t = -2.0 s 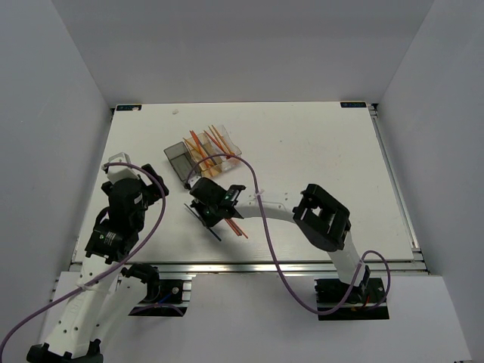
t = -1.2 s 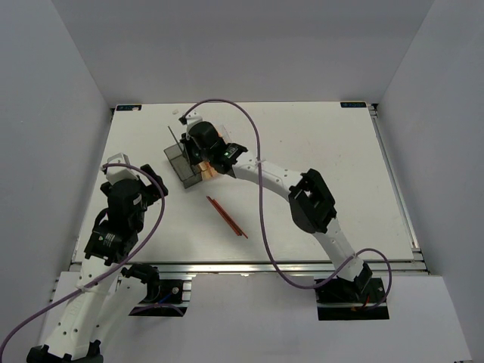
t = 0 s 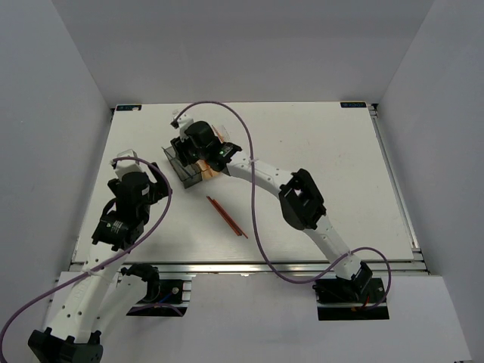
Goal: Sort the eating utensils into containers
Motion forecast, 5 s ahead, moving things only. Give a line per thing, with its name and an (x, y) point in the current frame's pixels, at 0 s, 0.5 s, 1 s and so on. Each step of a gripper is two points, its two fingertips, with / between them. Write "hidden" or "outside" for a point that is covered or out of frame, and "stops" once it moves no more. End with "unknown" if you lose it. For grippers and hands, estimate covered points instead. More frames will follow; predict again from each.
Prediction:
robot's left gripper: (137, 189)/(163, 179) (138, 189)/(164, 179) (138, 189)/(164, 179) (139, 188)/(164, 179) (140, 190)/(164, 179) (208, 206)/(227, 197) (220, 210)/(229, 205) (216, 214)/(223, 210) (217, 215)/(223, 211) (219, 217)/(224, 214) (219, 218)/(223, 215)
robot's right gripper: (176, 156)/(185, 149) (182, 167)/(184, 165) (181, 163)/(182, 163) (177, 167)/(186, 162) (181, 148)/(195, 140) (280, 191)/(296, 188) (288, 204)/(304, 201) stops

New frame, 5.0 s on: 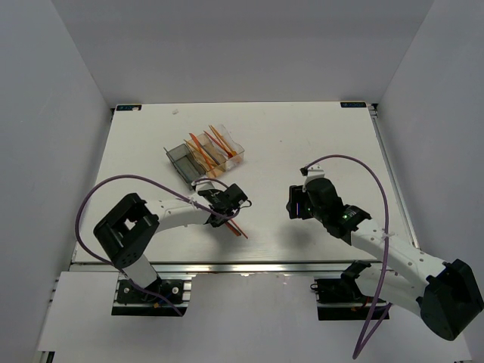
red-orange chopstick: (230, 219) (230, 219) (230, 219) (230, 219) (229, 219) (228, 217) (229, 202) (183, 159) (177, 158) (178, 163) (178, 164)
robot's left gripper: (218, 218)/(222, 216) (216, 219)/(224, 214) (218, 210)/(226, 206) (217, 206)/(223, 203) (215, 206)/(219, 204) (219, 204)/(220, 204) (222, 182)/(223, 182) (175, 141)/(175, 141) (165, 134)/(166, 133) (170, 145)/(170, 144) (166, 151)/(172, 147)

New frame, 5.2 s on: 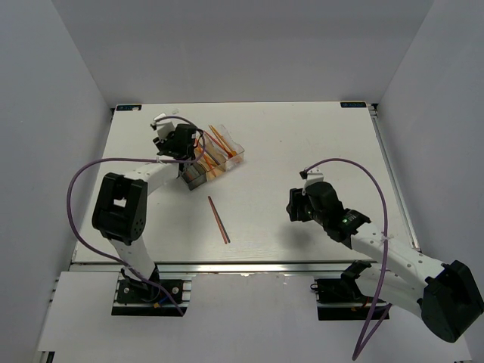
robot's left gripper: (165, 151)/(173, 146) (182, 168)/(201, 158) (221, 228)/(231, 226) (214, 231)/(223, 228) (211, 233)/(220, 230) (212, 232)/(221, 229) (213, 232)/(221, 229) (221, 229)/(222, 229) (227, 232)/(228, 231) stops

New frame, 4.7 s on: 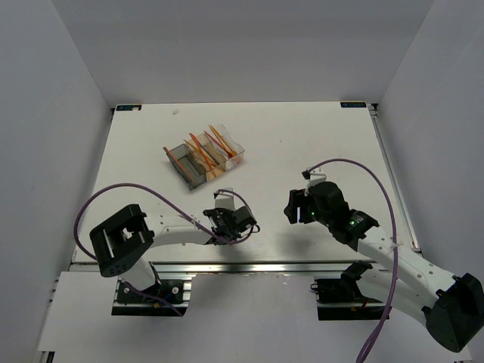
red-orange chopstick: hidden (213, 227) (206, 219) (193, 191) (186, 165) (187, 159) stops
robot's left gripper: (225, 234)/(228, 234) (223, 235)/(223, 235) (204, 230)/(204, 230) (211, 205)/(211, 205) (189, 160)/(189, 160) (183, 159)/(183, 159) (175, 170)/(186, 164) (222, 194)/(231, 194) (225, 222)/(234, 224) (233, 228)/(237, 229) (233, 227)/(233, 227)

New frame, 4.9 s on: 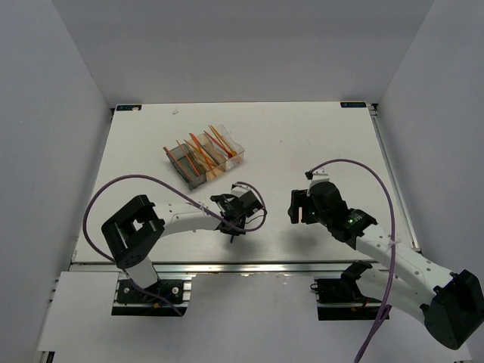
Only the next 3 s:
dark gray chopstick: (237, 218) (209, 182) (188, 159) stops
robot's left gripper: (234, 230)/(234, 230) (200, 170)/(200, 170) (181, 159)/(181, 159) (186, 168)/(187, 168) (179, 160)/(188, 153) (131, 175)/(155, 160) (115, 197)/(140, 181)
robot's right gripper: (289, 211)/(307, 208) (289, 211)/(307, 208) (288, 212)/(306, 209) (287, 213)/(305, 210) (287, 213)/(305, 210) (291, 199)/(314, 195) (319, 193)/(344, 191)

